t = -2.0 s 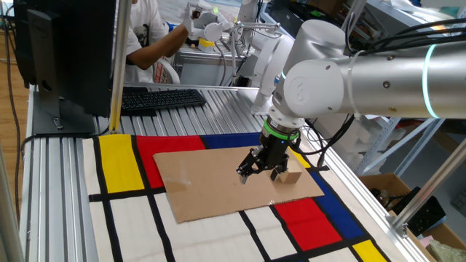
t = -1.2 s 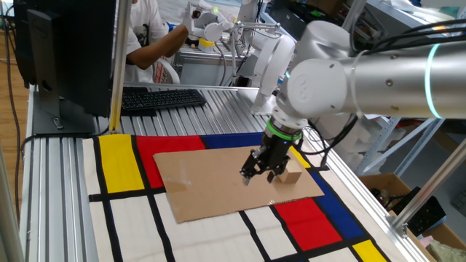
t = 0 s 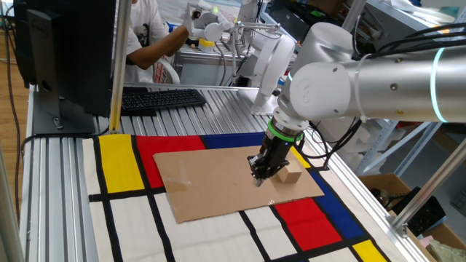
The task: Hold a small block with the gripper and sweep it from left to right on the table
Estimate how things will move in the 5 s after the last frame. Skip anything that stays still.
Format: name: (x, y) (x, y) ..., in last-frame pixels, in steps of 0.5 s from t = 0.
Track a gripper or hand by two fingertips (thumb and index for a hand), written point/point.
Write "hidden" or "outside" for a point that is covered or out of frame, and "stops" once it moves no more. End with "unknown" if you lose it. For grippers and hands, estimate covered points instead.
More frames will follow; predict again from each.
human hand: (195, 17)/(199, 12) (195, 17)/(199, 12) (195, 17)/(199, 12) (196, 16)/(199, 12) (198, 15)/(202, 11) (202, 15)/(205, 10) (206, 14)/(210, 10) (210, 14)/(214, 10) stops
gripper: (256, 186)/(256, 186) (255, 185)/(255, 185) (255, 182)/(255, 182) (254, 170)/(254, 170) (256, 159)/(256, 159) (263, 149)/(263, 149) (271, 143)/(271, 143) (279, 139)/(279, 139) (284, 138)/(284, 138) stops

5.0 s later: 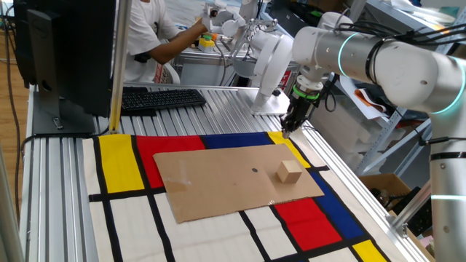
human hand: (213, 15)/(217, 11) (213, 15)/(217, 11) (203, 13)/(207, 9) (195, 12)/(200, 8) (189, 12)/(194, 8) (183, 12)/(188, 8) (183, 12)/(188, 8) (184, 13)/(188, 8) (185, 13)/(189, 9) (186, 15)/(190, 11) (187, 17)/(191, 12)
gripper: (285, 138)/(285, 138) (285, 139)/(285, 139) (285, 138)/(285, 138) (285, 138)/(285, 138) (285, 138)/(285, 138) (285, 138)/(285, 138) (285, 138)/(285, 138) (285, 138)/(285, 138) (287, 141)/(287, 141) (294, 150)/(294, 150) (295, 154)/(295, 154)

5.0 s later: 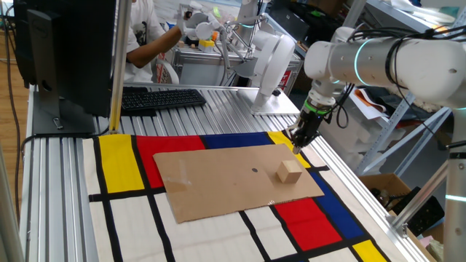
gripper: (295, 153)/(295, 153) (296, 158)/(296, 158) (294, 159)/(294, 159) (294, 161)/(294, 161) (294, 161)/(294, 161) (295, 161)/(295, 161) (295, 162)/(295, 162) (294, 162)/(294, 162) (294, 162)/(295, 162) (292, 162)/(297, 162) (285, 161)/(304, 160)

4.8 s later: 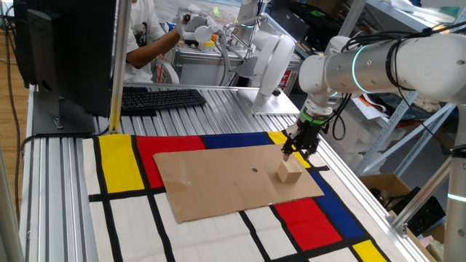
human hand: (186, 20)/(189, 16) (185, 21)/(189, 17) (185, 22)/(189, 17) (185, 24)/(188, 19) (184, 25)/(187, 21) (184, 28)/(187, 24) (183, 30)/(187, 25) (183, 33)/(186, 29) stops
gripper: (286, 161)/(303, 160) (283, 160)/(306, 159) (282, 160)/(305, 160) (281, 162)/(304, 161) (280, 164)/(303, 163) (280, 168)/(302, 166) (279, 170)/(302, 168) (279, 173)/(301, 171) stops

